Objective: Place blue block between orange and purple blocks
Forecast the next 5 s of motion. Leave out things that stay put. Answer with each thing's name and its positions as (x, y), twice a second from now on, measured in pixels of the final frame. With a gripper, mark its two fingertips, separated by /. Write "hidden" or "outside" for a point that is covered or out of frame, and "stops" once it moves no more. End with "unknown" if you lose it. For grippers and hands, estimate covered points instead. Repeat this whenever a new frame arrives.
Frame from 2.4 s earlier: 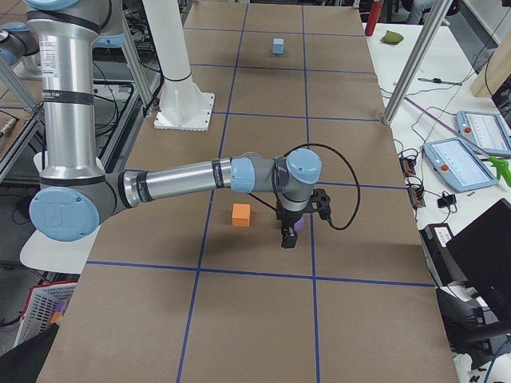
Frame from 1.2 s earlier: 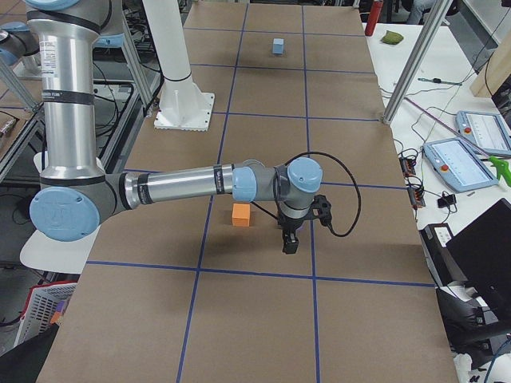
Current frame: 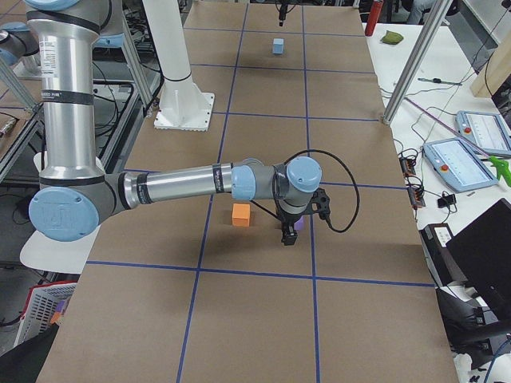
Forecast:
light blue block: (278, 46) (278, 46) (278, 46) (278, 46) (279, 46) (281, 47) (279, 62) (274, 88) (269, 114) (267, 128) (267, 132)
robot's left gripper: (282, 19)/(279, 26) (278, 33)/(276, 40) (275, 38)/(273, 45) (274, 41)/(272, 49) (276, 45)/(274, 52) (277, 47)/(276, 52) (285, 55)/(285, 59) (275, 84)/(276, 89) (265, 115)/(266, 122) (266, 129)/(267, 137) (266, 129)/(267, 138)
robot's right gripper: (280, 215)/(285, 240) (279, 214)/(284, 239) (279, 213)/(284, 239) (279, 213)/(284, 238) (278, 213)/(283, 239) (278, 212)/(283, 238) (278, 211)/(284, 236) (279, 209)/(286, 234) (278, 212)/(284, 237) (270, 214)/(276, 239) (271, 208)/(278, 232)

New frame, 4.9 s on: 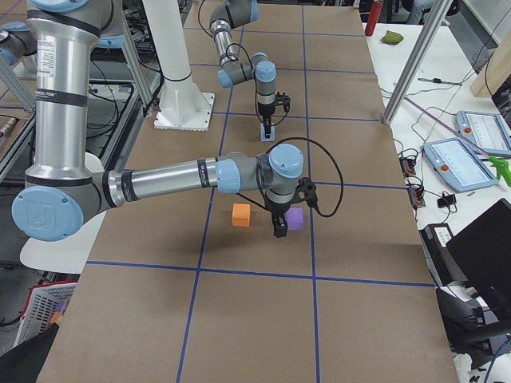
light blue block: (267, 132) (267, 132) (267, 132) (267, 132) (267, 132) (267, 132) (267, 132) (268, 132) (268, 131) (269, 129) (271, 145)
robot's left gripper: (266, 129)/(267, 138) (269, 123)/(270, 134) (274, 83)/(274, 92) (281, 51)/(280, 60) (284, 43)/(283, 52) stops
robot's right gripper: (270, 210)/(277, 234) (280, 198)/(290, 222) (297, 165)/(304, 187) (291, 121)/(291, 139) (274, 98)/(270, 114) (271, 108)/(271, 123) (267, 118)/(269, 131) (267, 125)/(269, 138) (268, 130)/(271, 141) (270, 129)/(272, 138) (275, 140)/(275, 150)

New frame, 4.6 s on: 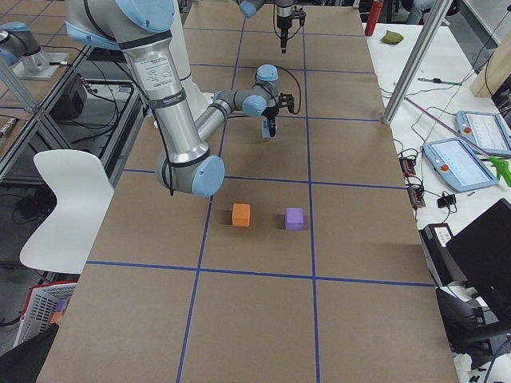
light blue block: (269, 129) (272, 148) (270, 171) (268, 194) (266, 217) stops
robot's right gripper: (271, 127)/(272, 137) (276, 145)/(275, 156) (276, 181)/(275, 193) (272, 205)/(270, 218) (270, 213)/(269, 226) (274, 213)/(273, 226) (274, 213)/(274, 226) (273, 213)/(273, 225) (273, 212)/(272, 227) (270, 205)/(270, 225) (273, 200)/(272, 221)

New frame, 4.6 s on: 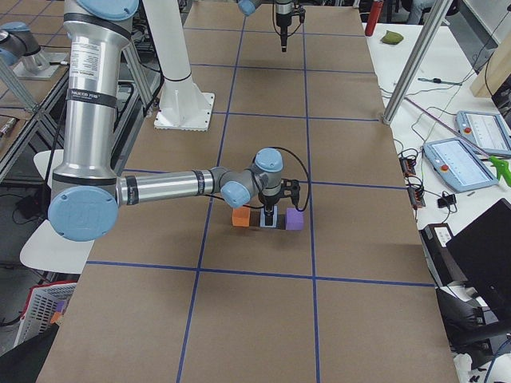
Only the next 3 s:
robot's left gripper: (283, 43)/(283, 52) (284, 36)/(283, 45) (289, 17)/(285, 26) outside/(291, 2) outside outside outside
robot's right gripper: (269, 204)/(269, 224) (275, 199)/(274, 221) (279, 207)/(279, 231) (283, 210)/(284, 235) stops

